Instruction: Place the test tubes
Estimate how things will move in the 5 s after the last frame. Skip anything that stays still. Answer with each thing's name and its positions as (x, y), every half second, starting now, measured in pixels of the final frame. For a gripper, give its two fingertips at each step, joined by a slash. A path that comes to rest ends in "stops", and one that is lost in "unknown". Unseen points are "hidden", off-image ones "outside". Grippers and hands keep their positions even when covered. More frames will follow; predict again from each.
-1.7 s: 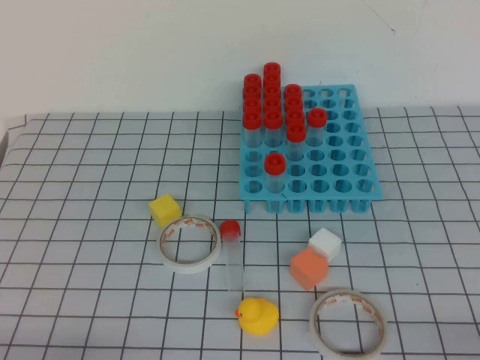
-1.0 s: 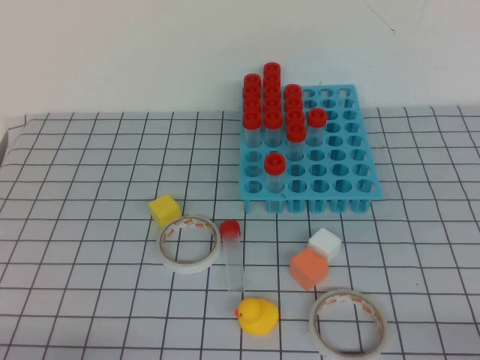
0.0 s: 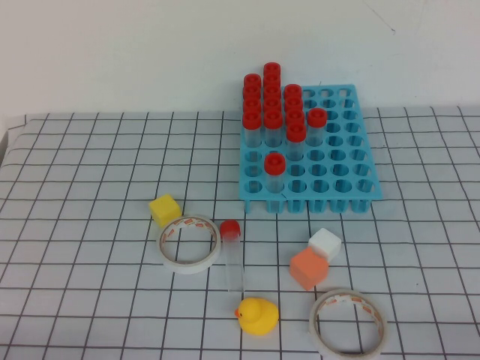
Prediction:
clear test tube with red cap: (233, 256) (233, 256) (233, 256) (233, 256) (233, 256) (233, 256) (233, 256) hidden hidden (199, 236) (248, 221)
left gripper: outside outside (25, 282)/(21, 354) (87, 222)/(75, 268) (200, 252)/(215, 291) (219, 265)/(248, 289) (216, 273)/(253, 277) (223, 277)/(245, 278) (198, 271)/(219, 280) (172, 265)/(193, 281) (226, 251)/(250, 266)

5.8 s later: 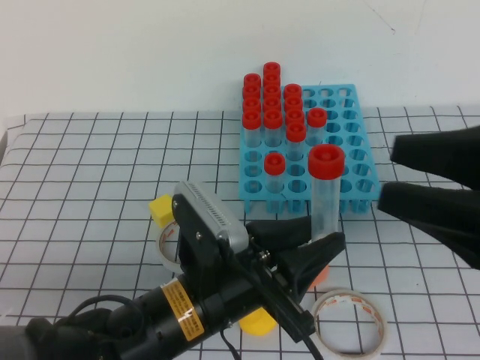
clear test tube with red cap: (325, 199) (329, 207) (336, 211) (341, 210) (341, 209) (367, 193) (411, 168) (423, 166) (429, 167) (425, 171) (451, 134)
left gripper: (313, 227)/(343, 241) (316, 236)/(346, 252) (321, 240)/(350, 257) (323, 239)/(353, 257) (323, 238)/(354, 256) (292, 224)/(320, 252) (211, 236)/(227, 258) (134, 280)/(145, 294) (72, 315)/(79, 322) stops
right gripper: (380, 197)/(392, 148) (327, 190)/(340, 147) (305, 186)/(323, 146) (305, 187)/(322, 154) (306, 191)/(316, 167) (332, 173)/(346, 148) (374, 145)/(393, 120) (385, 141)/(406, 116) (391, 141)/(413, 117) (390, 144)/(408, 126) (430, 105)/(439, 95)

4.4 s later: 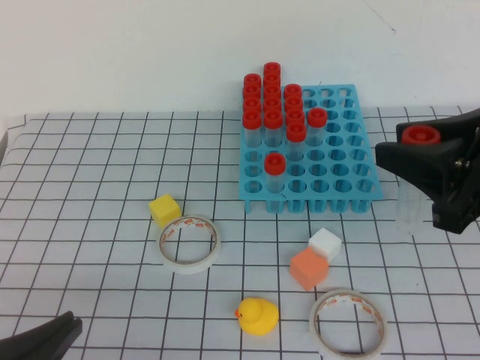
clear test tube with red cap: (415, 179) (466, 139) (392, 113) (357, 111) (336, 111) (339, 113) (342, 117) (343, 119) (342, 126) (341, 130) (341, 130)
right gripper: (377, 154)/(397, 133) (445, 106)/(452, 97) (367, 98)/(387, 90) (333, 93)/(353, 87) (316, 89)/(335, 85) (321, 91)/(339, 87) (324, 96)/(342, 92) (325, 98)/(346, 93) (326, 101)/(353, 93) (374, 97)/(394, 72) outside

